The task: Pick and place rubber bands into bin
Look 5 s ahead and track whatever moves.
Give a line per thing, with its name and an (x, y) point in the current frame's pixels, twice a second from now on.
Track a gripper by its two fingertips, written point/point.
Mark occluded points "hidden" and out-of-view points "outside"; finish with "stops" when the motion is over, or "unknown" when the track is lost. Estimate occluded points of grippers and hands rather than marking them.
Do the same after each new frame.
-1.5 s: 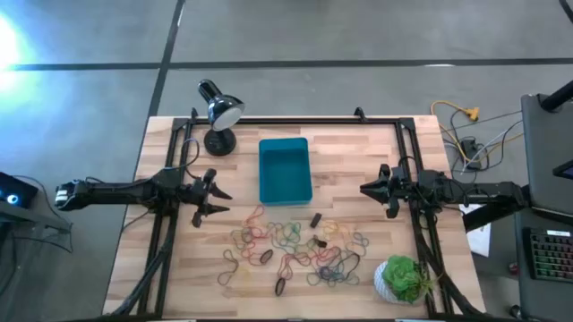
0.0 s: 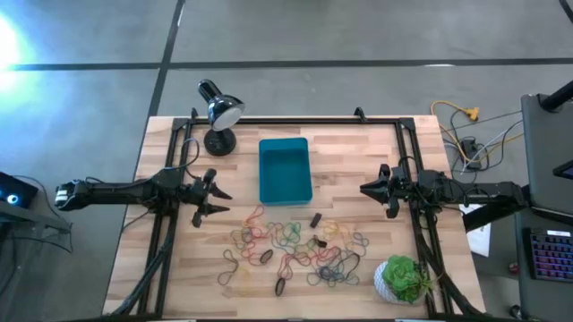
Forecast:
robot's left gripper: (232, 201)/(230, 209) (232, 201)/(230, 209) (232, 201)/(230, 209) (233, 201)/(230, 210) (232, 196)/(230, 205) (233, 196)/(231, 205) (240, 195)/(238, 204) (253, 201)/(250, 210) (249, 205)/(246, 214) (239, 221)/(238, 231) (242, 227)/(242, 237)
robot's right gripper: (360, 190)/(360, 188) (360, 190)/(360, 188) (360, 191)/(360, 188) (361, 189)/(360, 186) (367, 182)/(366, 180) (367, 180)/(366, 177) (348, 198)/(347, 194) (336, 201)/(335, 193) (337, 203)/(335, 194) (334, 206)/(332, 199) (326, 224)/(324, 218)

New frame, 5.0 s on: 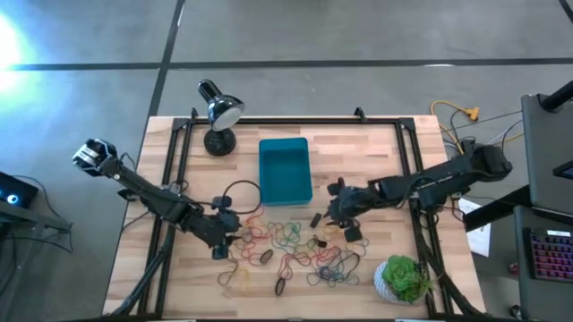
thick black band: (316, 220) (316, 220) (316, 220) (315, 221) (309, 212) (299, 190) (287, 178) (280, 179) stops
robot's left gripper: (242, 227)/(242, 237) (241, 229)/(240, 239) (239, 230)/(239, 239) (240, 229)/(239, 238) (240, 228)/(239, 237) (240, 228)/(240, 237) (241, 228)/(241, 238) (243, 229)/(242, 239) (257, 239)/(255, 249) (265, 244)/(263, 253) (263, 248)/(260, 256)
robot's right gripper: (326, 224)/(324, 218) (320, 223)/(318, 217) (316, 222)/(315, 215) (316, 220)/(316, 220) (309, 214)/(309, 214) (296, 177)/(296, 177) (286, 172)/(286, 171) (288, 177)/(288, 170) (295, 188)/(294, 181) (315, 208)/(314, 202) (326, 210)/(326, 205)

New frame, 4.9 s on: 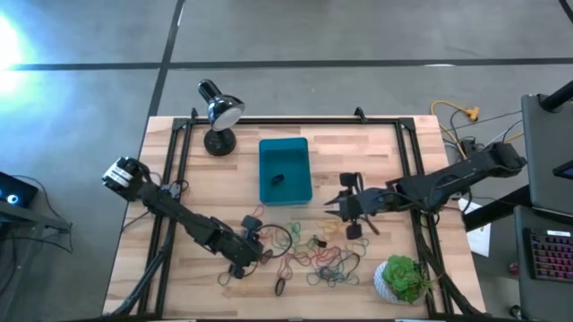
red rubber band: hidden hidden hidden hidden (266, 209) (278, 180) (282, 179) (285, 178) stops
robot's left gripper: (263, 248)/(260, 256) (262, 248)/(259, 257) (261, 253)/(261, 253) (264, 243)/(264, 243) (272, 189)/(272, 189) (278, 162)/(278, 163) (278, 168)/(279, 175) (267, 192)/(267, 200) (266, 197)/(266, 205) stops
robot's right gripper: (326, 210)/(325, 205) (326, 211)/(326, 207) (326, 211)/(326, 207) (327, 211)/(327, 207) (327, 211)/(327, 207) (327, 211)/(327, 207) (327, 221)/(327, 215) (321, 242)/(320, 236) (321, 248)/(319, 242) (322, 247)/(321, 241) (321, 243)/(321, 243)

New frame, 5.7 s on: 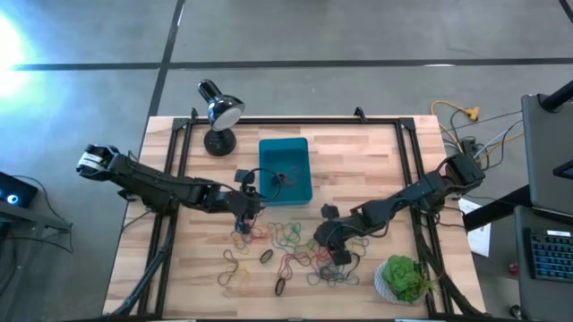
small black band: (319, 241) (319, 240) (319, 240) (319, 239) (319, 237) (308, 210) (299, 184) (298, 174) (295, 182) (293, 191) (293, 191)
robot's left gripper: (265, 197)/(265, 205) (265, 197)/(265, 205) (265, 197)/(265, 205) (265, 197)/(265, 205) (265, 197)/(265, 205) (264, 198)/(264, 206) (264, 198)/(264, 206) (265, 198)/(265, 206) (268, 198)/(268, 206) (271, 224)/(268, 232) (272, 244)/(269, 251)
robot's right gripper: (320, 245)/(319, 238) (322, 245)/(320, 233) (321, 246)/(319, 234) (322, 240)/(321, 234) (319, 237)/(319, 237) (306, 219)/(306, 219) (296, 172)/(296, 172) (294, 175)/(295, 172) (293, 178)/(293, 170) (296, 193)/(296, 187) (305, 223)/(303, 217)

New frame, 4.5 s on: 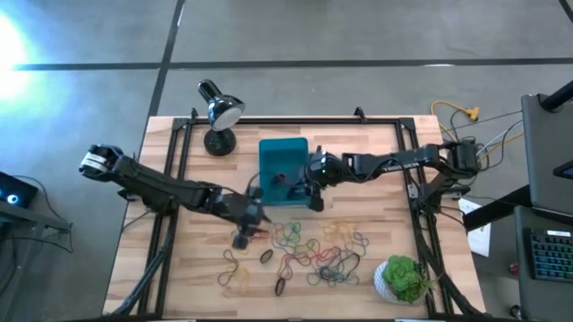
oval black band: (266, 257) (266, 257) (266, 257) (266, 256) (267, 255) (268, 253) (276, 209) (280, 179) (282, 181) (290, 185) (291, 185)
robot's left gripper: (271, 224)/(268, 232) (272, 244)/(269, 251) (273, 245)/(270, 253) (272, 245)/(269, 253) (271, 248)/(270, 251) (272, 247)/(272, 247) (277, 199)/(277, 199) (274, 169)/(274, 169) (278, 172)/(278, 174) (278, 177)/(278, 181) (262, 202)/(261, 206)
robot's right gripper: (296, 193)/(296, 187) (305, 223)/(303, 217) (309, 229)/(308, 225) (311, 231)/(310, 227) (313, 231)/(313, 228) (315, 231)/(315, 228) (316, 231)/(316, 229) (316, 231)/(316, 229) (316, 231)/(316, 229) (304, 245)/(303, 243) (306, 252)/(305, 250)

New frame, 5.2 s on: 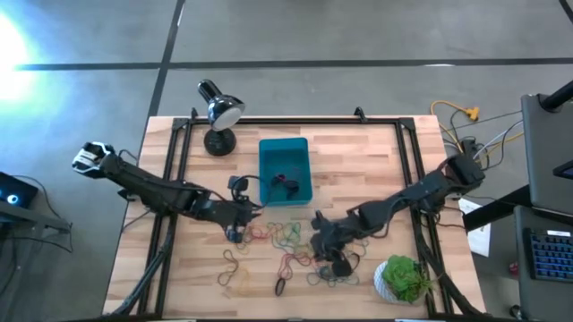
long dark rubber band: (335, 268) (335, 268) (335, 268) (335, 268) (334, 268) (333, 268) (331, 268) (318, 236) (313, 223) (316, 231) (320, 223)
robot's right gripper: (316, 262)/(315, 260) (322, 270)/(321, 268) (325, 269)/(325, 266) (326, 267)/(324, 261) (325, 270)/(324, 265) (324, 269)/(324, 267) (321, 266)/(321, 266) (310, 232)/(310, 232) (312, 203)/(312, 203) (312, 224)/(312, 224) (330, 203)/(330, 203)

